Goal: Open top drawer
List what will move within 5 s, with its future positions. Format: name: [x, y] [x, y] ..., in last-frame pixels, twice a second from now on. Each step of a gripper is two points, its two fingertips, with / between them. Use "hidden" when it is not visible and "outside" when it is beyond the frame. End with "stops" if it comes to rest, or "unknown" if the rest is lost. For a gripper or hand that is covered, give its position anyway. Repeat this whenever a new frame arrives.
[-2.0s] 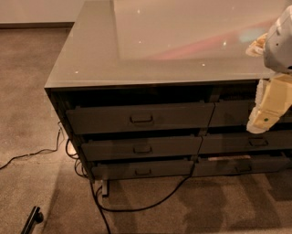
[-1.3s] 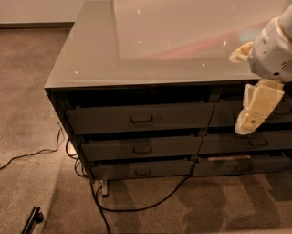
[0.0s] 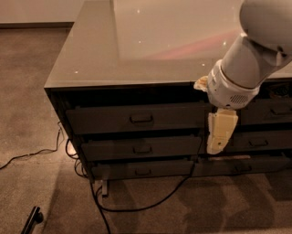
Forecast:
robot gripper: [195, 86]/[212, 152] [193, 93]/[205, 152] [184, 92]/[192, 149] [183, 92]/[192, 150] [176, 96]/[188, 154] [163, 95]/[175, 152] [158, 93]/[169, 148] [156, 93]/[166, 146] [155, 98]/[164, 149] [158, 97]/[165, 146] [161, 97]/[166, 144]

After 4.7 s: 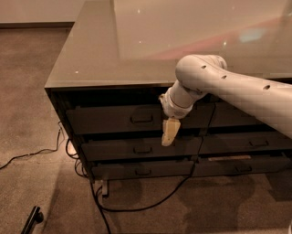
gray drawer with metal handle: [141, 117] [141, 117] [141, 117] [141, 117] [141, 117] [141, 117] [141, 119] [141, 123] stops
robot gripper: [159, 97]/[165, 144] [160, 98]/[165, 145] [157, 101]/[164, 146] [157, 101]/[163, 145] [157, 101]/[163, 143] [157, 105]/[162, 141] [158, 114]/[161, 135] [159, 123]/[161, 130] [160, 124]/[162, 132] [160, 125]/[162, 133] [159, 121]/[163, 143]

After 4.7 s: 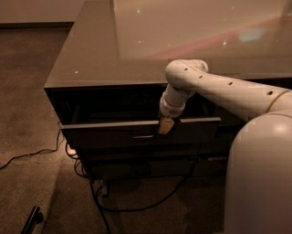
gray drawer with metal handle: [141, 125] [141, 125] [141, 128] [142, 131] [142, 134] [143, 137] [142, 136] [142, 136] [143, 137] stops
green chip bag: [141, 97] [141, 97] [141, 99] [141, 103] [141, 107] [142, 109] [141, 108] [142, 109] [142, 110] stops
robot gripper: [160, 125]/[162, 133] [158, 119]/[164, 147] [160, 124]/[166, 152] [163, 134]/[168, 153] [166, 145]/[170, 154] [167, 147]/[171, 157] [167, 146]/[171, 156] [166, 144]/[173, 161] [166, 139]/[178, 175] [165, 136]/[182, 185] [165, 137]/[183, 185]

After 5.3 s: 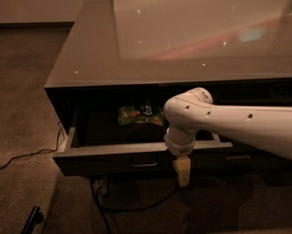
gray drawer with metal handle: [143, 139] [143, 139] [143, 140] [143, 142] [144, 146] [144, 149] [144, 149] [144, 144] [143, 141] stops
green chip bag: [142, 112] [142, 112] [142, 113] [142, 115] [143, 120] [143, 123] [143, 123] [142, 118] [142, 115] stops
robot gripper: [166, 138]/[183, 186] [164, 136]/[183, 185] [167, 144]/[181, 180] [170, 155]/[179, 176] [172, 161]/[180, 177] [174, 165]/[180, 177] [174, 165]/[181, 177] [173, 153]/[182, 175] [170, 129]/[189, 184] [171, 121]/[190, 176] [173, 114]/[188, 165]

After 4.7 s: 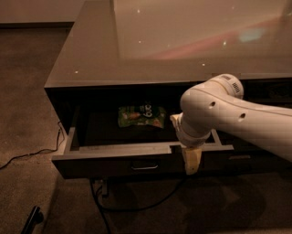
gray drawer with metal handle: [143, 141] [143, 141] [143, 141] [143, 141] [143, 141] [143, 141] [143, 141] [143, 145] [144, 152] [144, 153] [145, 154]
green chip bag: [142, 115] [142, 115] [142, 115] [142, 115] [142, 115] [142, 115] [142, 115] [142, 119] [143, 127] [143, 128] [143, 130]
robot gripper: [172, 117]/[190, 173] [173, 113]/[187, 160] [174, 116]/[183, 149] [175, 123]/[179, 137] [174, 127]/[176, 135] [173, 130]/[175, 137] [172, 135]/[175, 142] [175, 143]/[177, 150] [181, 152]/[183, 159] [184, 157]/[187, 164] [186, 159]/[189, 166]

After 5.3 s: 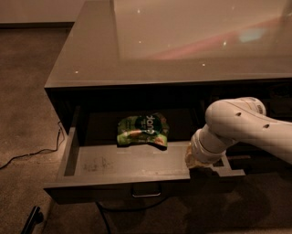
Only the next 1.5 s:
gray drawer with metal handle: [145, 154] [145, 154] [145, 162] [146, 170]
green chip bag: [143, 130] [143, 130] [144, 139] [144, 148]
robot gripper: [186, 159]/[189, 167] [186, 159]/[189, 167] [185, 148]/[195, 179] [184, 136]/[201, 191]

